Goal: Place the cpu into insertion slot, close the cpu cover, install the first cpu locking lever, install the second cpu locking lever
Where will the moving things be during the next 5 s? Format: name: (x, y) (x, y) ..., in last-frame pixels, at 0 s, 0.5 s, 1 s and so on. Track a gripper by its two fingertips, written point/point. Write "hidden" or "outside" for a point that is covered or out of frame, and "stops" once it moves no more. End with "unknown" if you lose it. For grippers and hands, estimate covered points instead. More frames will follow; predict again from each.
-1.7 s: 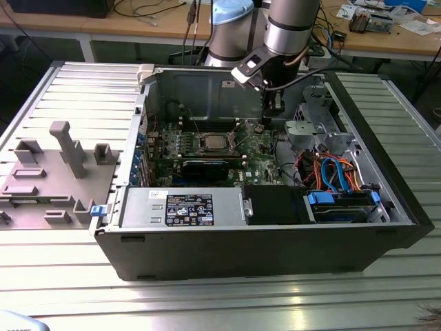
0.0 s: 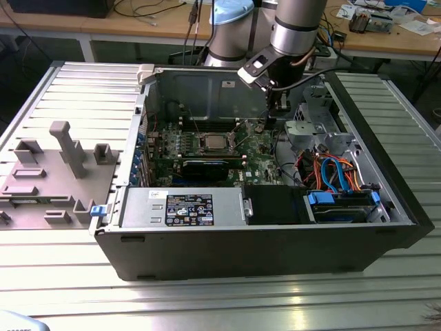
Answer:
gripper: (270, 123)/(269, 123) (271, 123)/(271, 123) (272, 123)/(272, 123) (273, 123)/(273, 123) (274, 123)/(274, 123) (276, 123)/(276, 123) (278, 123)/(278, 123) (278, 123)/(278, 123) (270, 124)/(270, 123) (263, 127)/(263, 127) (255, 128)/(255, 128)

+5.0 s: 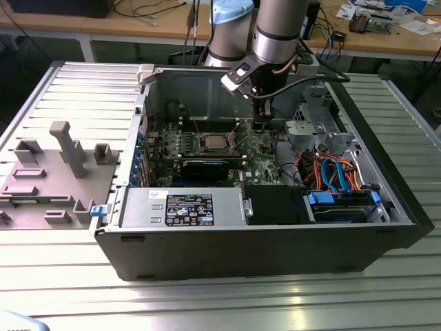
metal CPU socket cover: (239, 134) (238, 133) (236, 133) (235, 133) (234, 132) (232, 132) (224, 137) (216, 141) stops
gripper: (255, 128)/(255, 128) (251, 129)/(251, 128) (249, 129)/(249, 128) (247, 129)/(247, 128) (245, 129)/(245, 128) (244, 129)/(244, 128) (242, 129)/(242, 128) (234, 129)/(234, 129) (227, 129)/(227, 129) (224, 129)/(224, 129) (222, 130)/(222, 129)

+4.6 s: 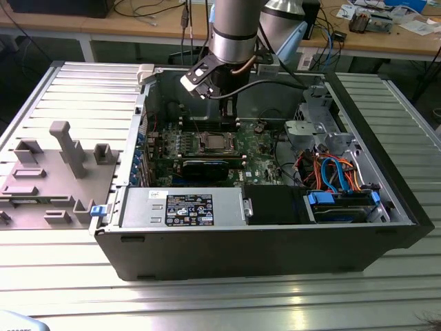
gripper: (224, 129)/(224, 129) (221, 130)/(221, 129) (219, 130)/(219, 130) (216, 130)/(216, 130) (214, 131)/(214, 131) (213, 134)/(213, 134) (211, 138)/(211, 138) (209, 140)/(209, 140) stops

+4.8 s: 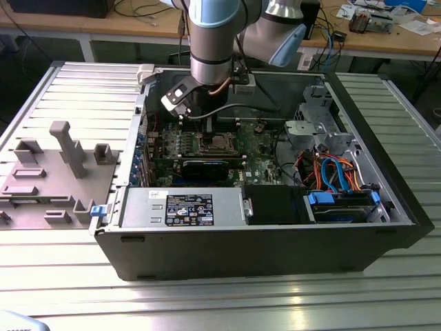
gripper: (208, 143)/(208, 143) (208, 143)/(208, 143) (213, 142)/(213, 142) (216, 140)/(216, 140) (217, 137)/(217, 137) (217, 134)/(217, 134) (217, 133)/(217, 132) (217, 131)/(217, 131) stops

